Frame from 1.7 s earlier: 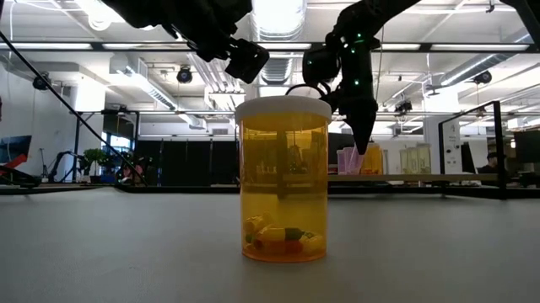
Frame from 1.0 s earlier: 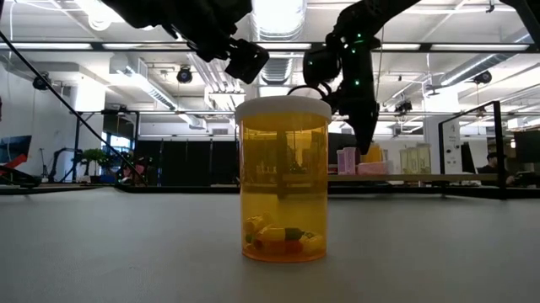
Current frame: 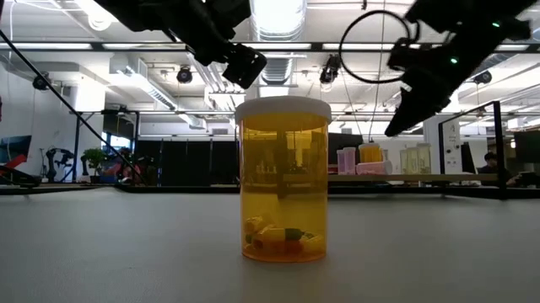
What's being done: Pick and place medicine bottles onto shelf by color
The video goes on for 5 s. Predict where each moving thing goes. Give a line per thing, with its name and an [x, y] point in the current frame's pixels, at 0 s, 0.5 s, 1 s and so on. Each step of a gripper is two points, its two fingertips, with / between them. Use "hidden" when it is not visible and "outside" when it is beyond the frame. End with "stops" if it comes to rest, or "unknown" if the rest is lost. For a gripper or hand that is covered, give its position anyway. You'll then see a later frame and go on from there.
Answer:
pink pill bottle with white cap: [375, 168] [375, 168] [375, 168] [375, 168] [375, 168] [375, 168] [374, 168] [372, 168] [370, 168] [368, 168] [350, 149]
robot's right gripper: [386, 135]/[389, 135] [383, 137]/[386, 139] [385, 143]/[391, 146] [401, 160]/[409, 156] [398, 152]/[408, 153] [394, 158]/[405, 158] [381, 167]/[393, 162] [378, 177]/[389, 171] [374, 173]/[384, 168] [376, 172]/[382, 169] [361, 152]/[367, 151]

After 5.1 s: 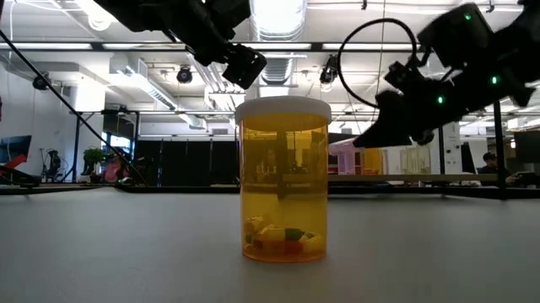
pink pill bottle with white cap: [347, 146] [382, 155] [416, 164] [433, 177] [432, 183] stops
robot's right gripper: [356, 146]/[361, 147] [404, 125]/[409, 127] [417, 115]/[421, 124] [437, 153]/[437, 159] [429, 158]/[429, 165] [419, 145]/[418, 153] [422, 130]/[414, 136] [425, 134]/[417, 139] [427, 132]/[415, 139] [411, 127]/[403, 136] [411, 134]/[402, 139]

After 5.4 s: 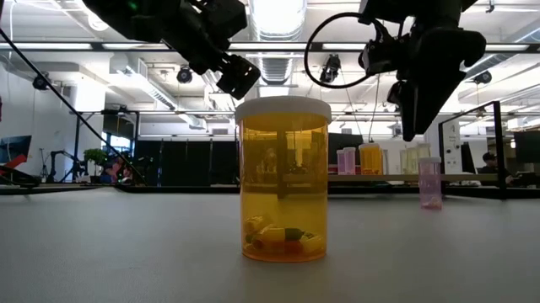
robot's right gripper: [418, 130]/[407, 139] [406, 122]/[401, 138] [414, 140]/[415, 152] [427, 165]/[429, 174] [425, 168]/[426, 176] [428, 168]/[428, 174] [402, 131]/[402, 140] [411, 139]/[412, 148] [418, 143]/[421, 155] [425, 152]/[427, 162] [426, 156]/[429, 165]

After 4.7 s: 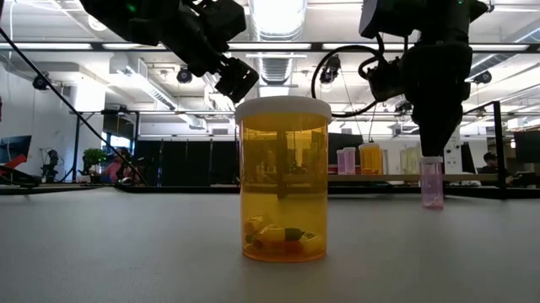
pink pill bottle with white cap: [432, 183] [432, 183] [432, 183] [432, 183] [432, 183] [432, 183] [432, 183] [402, 163] [369, 148] [363, 156] [357, 157]
robot's right gripper: [428, 152]/[429, 161] [429, 161]/[432, 170] [430, 162]/[433, 170] [424, 161]/[428, 170] [424, 162]/[427, 170] [424, 163]/[426, 168] [424, 163]/[426, 168] [410, 146]/[411, 151] [353, 134]/[357, 138] [352, 139]/[355, 140] [344, 148]/[348, 149]

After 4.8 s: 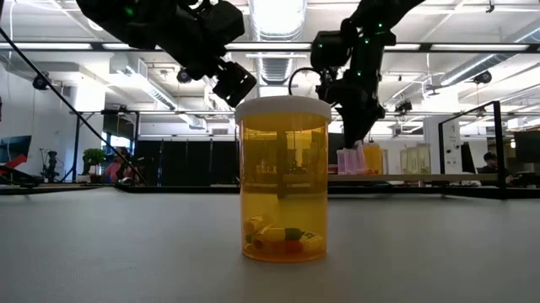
robot's left gripper: [219, 73]/[236, 88] [218, 75]/[235, 90] [218, 75]/[235, 90] [218, 75]/[235, 89] [218, 74]/[235, 89] [218, 74]/[235, 89] [220, 72]/[237, 87] [215, 55]/[233, 69] [180, 22]/[193, 24] [154, 24]/[145, 9] [144, 68]/[148, 57]
robot's right gripper: [348, 147]/[352, 148] [342, 150]/[346, 151] [342, 150]/[347, 150] [342, 146]/[347, 146] [339, 146]/[344, 147] [337, 135]/[341, 136] [345, 90]/[347, 98] [361, 15]/[354, 37] [358, 35]/[353, 52] [350, 36]/[347, 52] [333, 62]/[329, 74]

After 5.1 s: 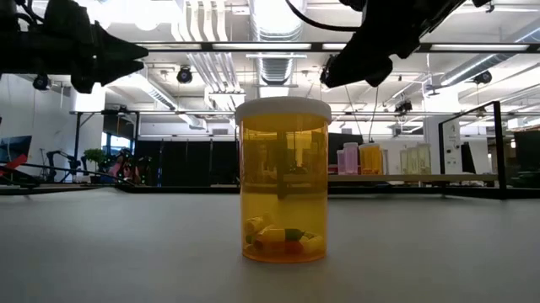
robot's left gripper: [144, 69]/[149, 59] [148, 77]/[152, 70] [151, 87]/[155, 82] [153, 97]/[157, 95] [149, 82]/[154, 76] [132, 51]/[135, 36] [129, 47]/[131, 31] [133, 53]/[137, 38] [138, 59]/[142, 46] [133, 52]/[136, 38] [127, 48]/[131, 33]
robot's right gripper: [332, 65]/[328, 77] [321, 61]/[317, 73] [304, 35]/[301, 55] [288, 43]/[293, 61] [279, 55]/[287, 76] [239, 77]/[251, 98] [234, 62]/[248, 88] [231, 93]/[258, 119] [221, 63]/[248, 90] [220, 60]/[247, 88] [229, 72]/[255, 96]

